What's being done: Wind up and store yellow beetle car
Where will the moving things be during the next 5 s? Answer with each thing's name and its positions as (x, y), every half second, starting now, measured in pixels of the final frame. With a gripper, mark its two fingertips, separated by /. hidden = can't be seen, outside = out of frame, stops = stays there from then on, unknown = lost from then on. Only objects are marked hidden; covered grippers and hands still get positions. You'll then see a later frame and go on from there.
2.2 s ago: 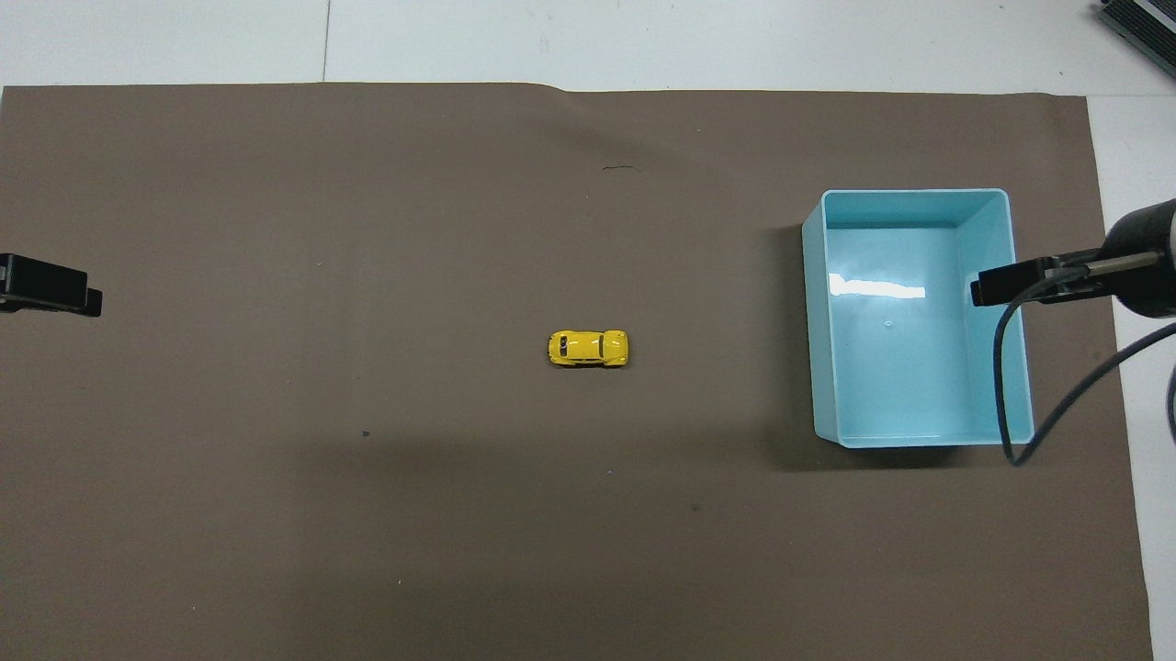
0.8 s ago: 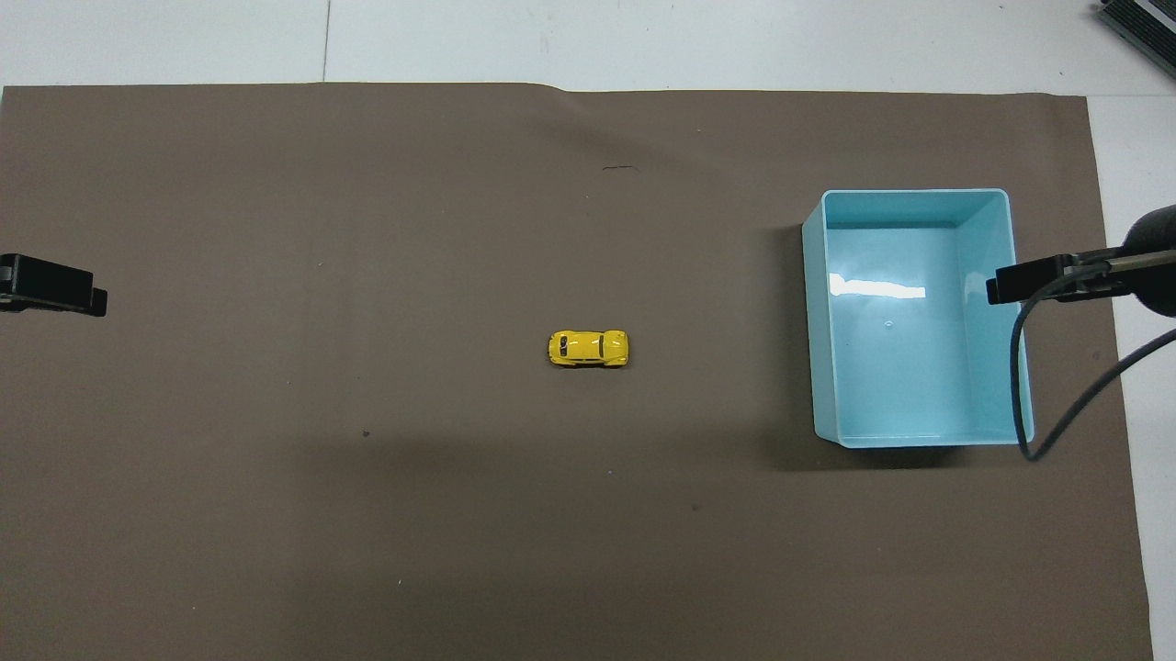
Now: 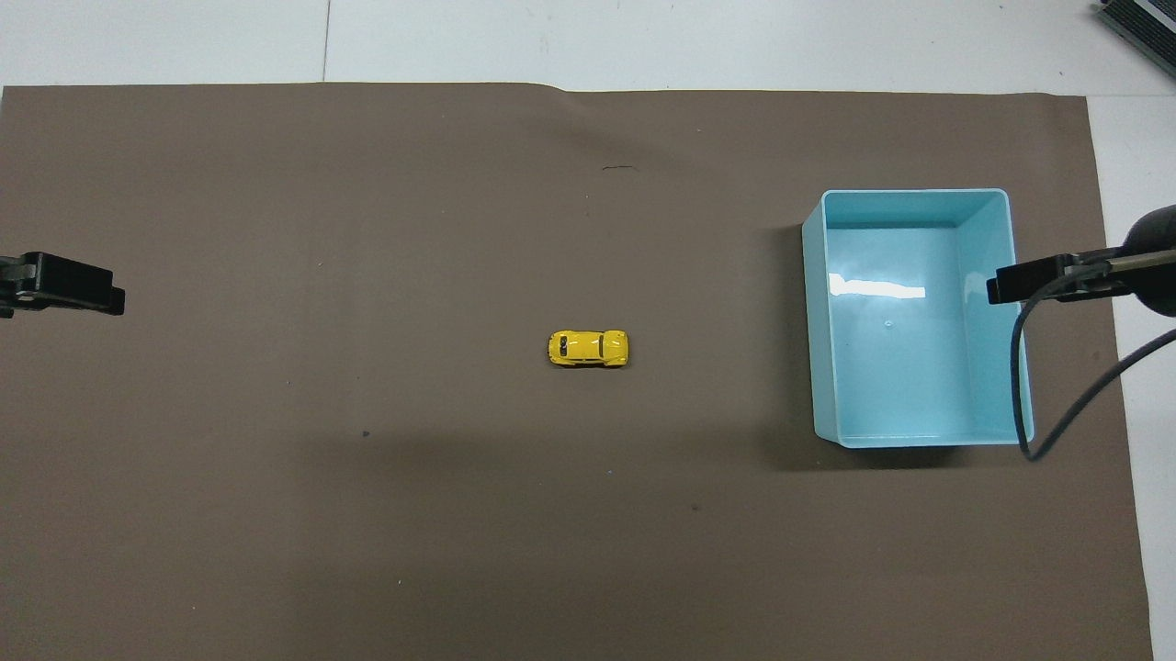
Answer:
robot's left gripper: (112, 304)/(6, 308) (160, 294)/(57, 309) (209, 274)/(117, 314) (215, 250)/(151, 325) (242, 232)/(216, 322) (311, 245)/(308, 337) (387, 258)/(397, 343) (494, 266)/(507, 342) (560, 282)/(573, 353) (591, 325)/(602, 389) (584, 328)/(596, 390)

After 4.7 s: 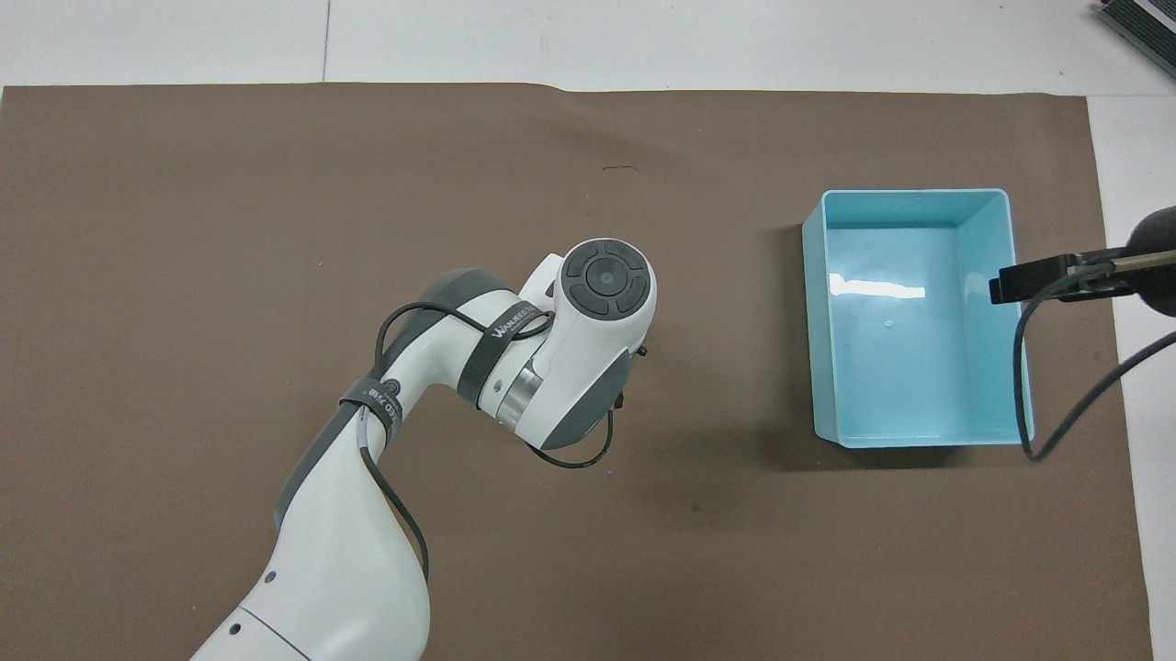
yellow beetle toy car: hidden hidden hidden (590, 353) (582, 354) (565, 356) (534, 355) (497, 353) (481, 353) (474, 353) (577, 353)
robot's left gripper: (588, 323)/(601, 387) (583, 328)/(596, 390) (583, 332)/(594, 385) (583, 340)/(588, 368) (575, 341)/(581, 369) (557, 341)/(562, 369) (524, 341)/(529, 368) (482, 338)/(487, 367) (474, 337)/(479, 367) (440, 302)/(450, 363) (440, 299)/(450, 361)

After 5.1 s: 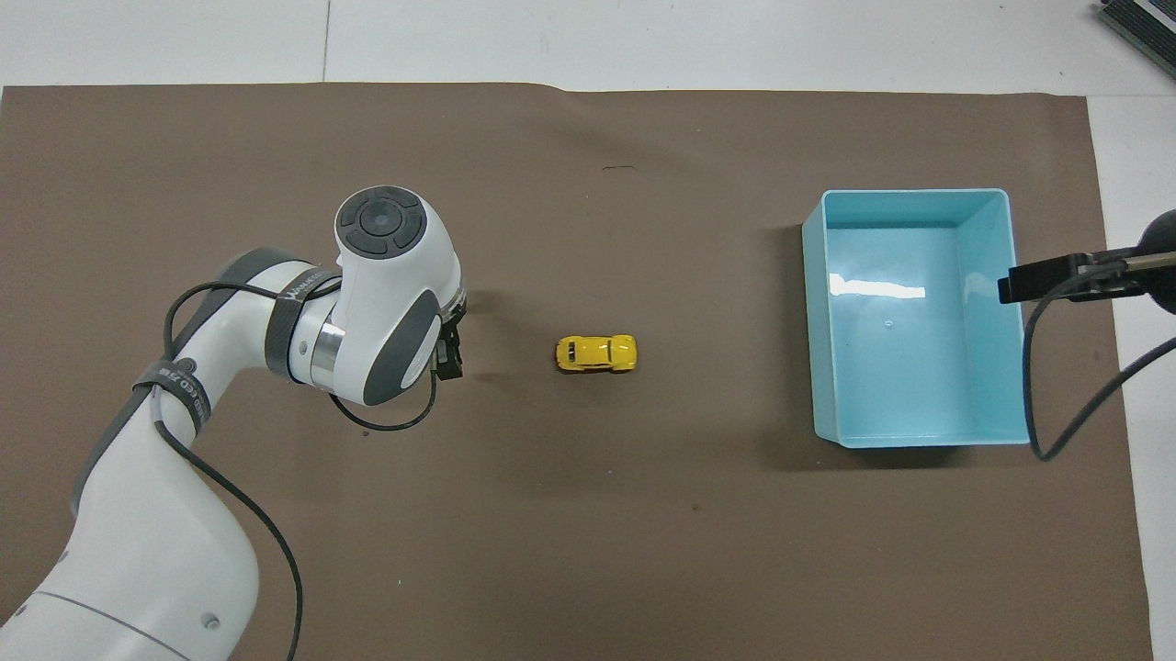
yellow beetle toy car: (595, 353) (757, 345) (770, 347) stops
robot's left gripper: (440, 299)/(450, 361) (435, 287)/(445, 350) (403, 251)/(404, 320) (343, 226)/(323, 297) (262, 226)/(209, 288) (182, 245)/(105, 286) (107, 272)/(15, 284) (72, 276)/outside (65, 324)/outside stops
robot's right gripper: (1102, 285)/(1006, 291) (1098, 285)/(1002, 291) (1098, 285)/(1002, 291) (1093, 293)/(998, 301) (1057, 285)/(966, 312) (1021, 270)/(952, 337) (959, 273)/(917, 359) (942, 268)/(932, 364) (903, 262)/(914, 354) (842, 261)/(857, 343) (826, 262)/(842, 339)

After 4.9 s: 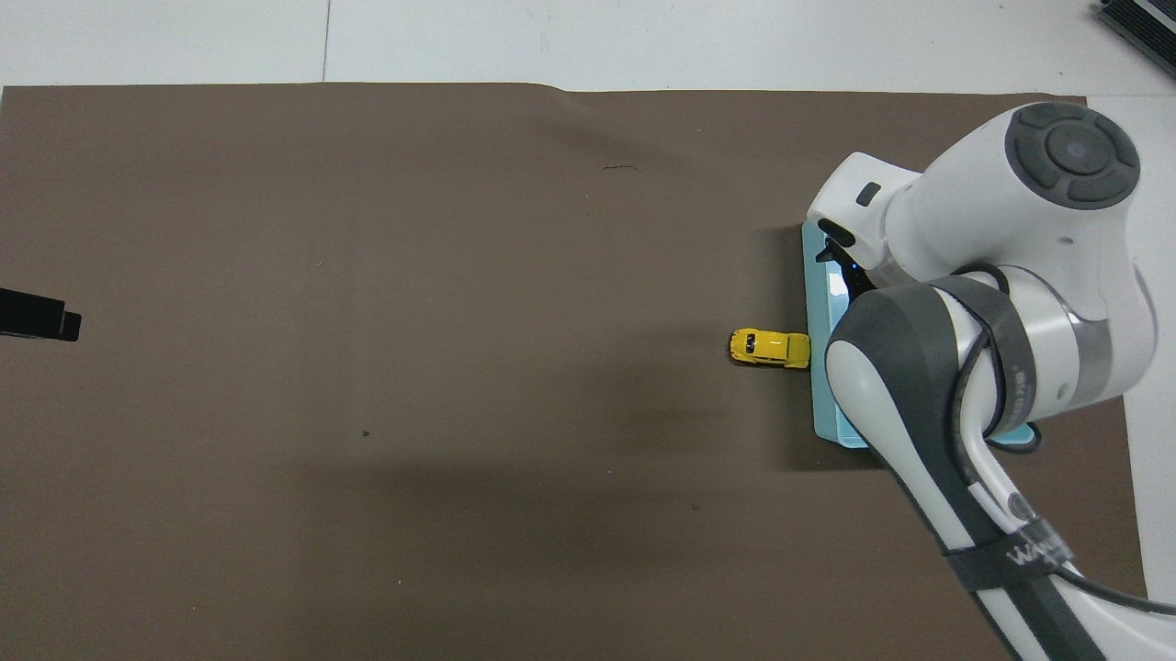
yellow beetle toy car: (770, 347) (770, 347) (770, 347) (770, 347) (770, 347) (770, 347) (770, 347) (770, 347) (770, 346) (766, 337) (761, 325)
robot's left gripper: (65, 330)/outside (82, 334)/outside (88, 327)/outside (84, 350)/outside stops
robot's right gripper: (826, 261)/(841, 339) (817, 271)/(834, 344) (804, 272)/(819, 343) (792, 287)/(805, 355) (771, 299)/(783, 364) (766, 308)/(776, 370) (765, 309)/(775, 371) (756, 325)/(762, 361) (757, 327)/(762, 359) (755, 317)/(760, 350) (752, 301)/(756, 335)

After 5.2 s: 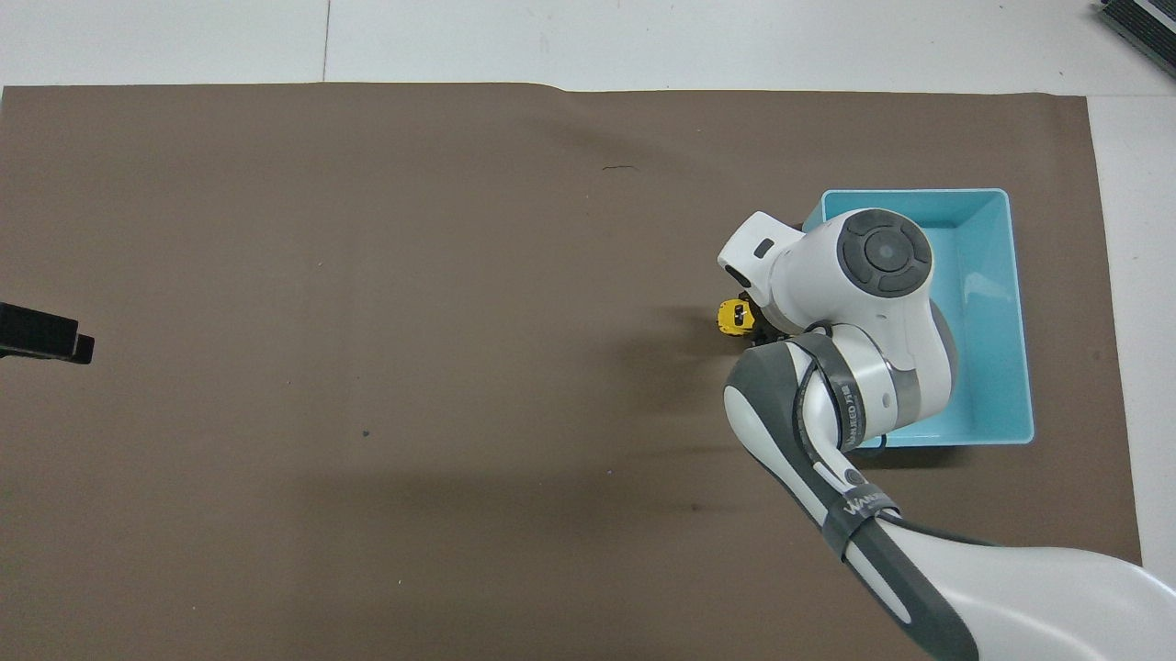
yellow beetle toy car: (759, 319) (765, 314) (813, 306) (883, 305) (940, 313) (937, 317) (927, 325) (912, 332) (899, 335) stops
robot's right gripper: (747, 297)/(751, 332) (753, 292)/(757, 329) (789, 282)/(793, 321) (880, 282)/(886, 320) (930, 292)/(937, 329) (924, 297)/(930, 333) (913, 306)/(919, 341) (899, 313)/(904, 347) (885, 319)/(890, 351) (884, 318)/(889, 351) (890, 293)/(901, 356)

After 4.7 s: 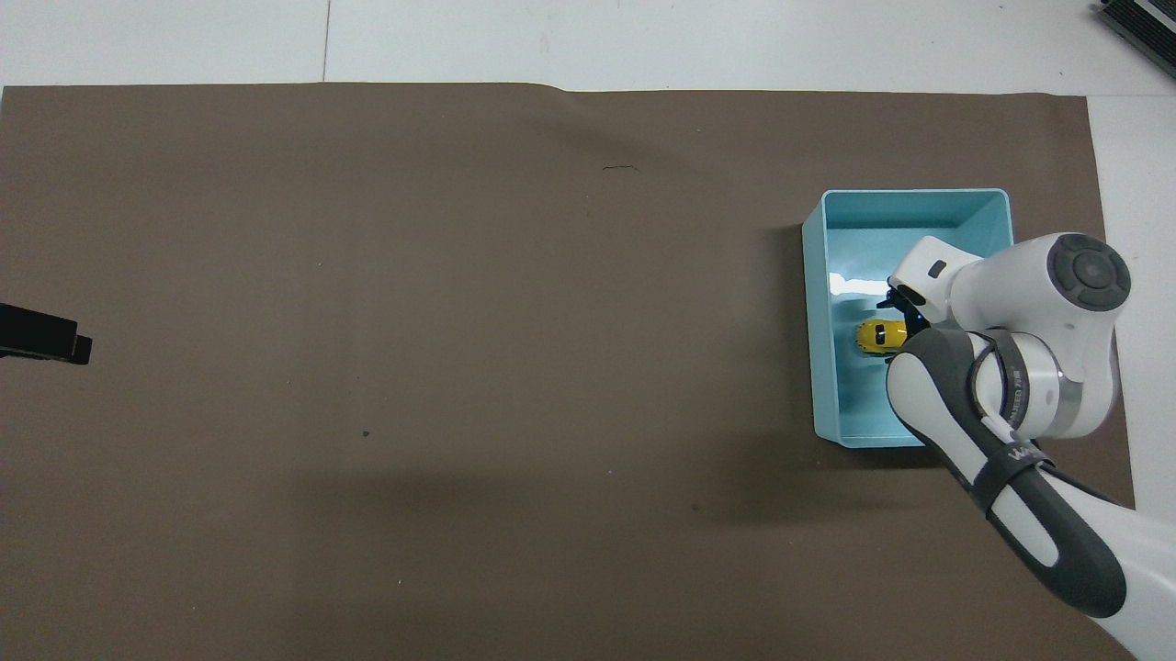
robot's right gripper: (883, 307)/(891, 356) (899, 289)/(910, 354) (926, 276)/(937, 346) (953, 260)/(963, 333) (979, 238)/(982, 317) (982, 235)/(983, 316) (1007, 216)/(1004, 302) (1024, 213)/(1019, 302) (1062, 198)/(1043, 292) (1098, 215)/(1046, 301) (1124, 253)/(1039, 306)

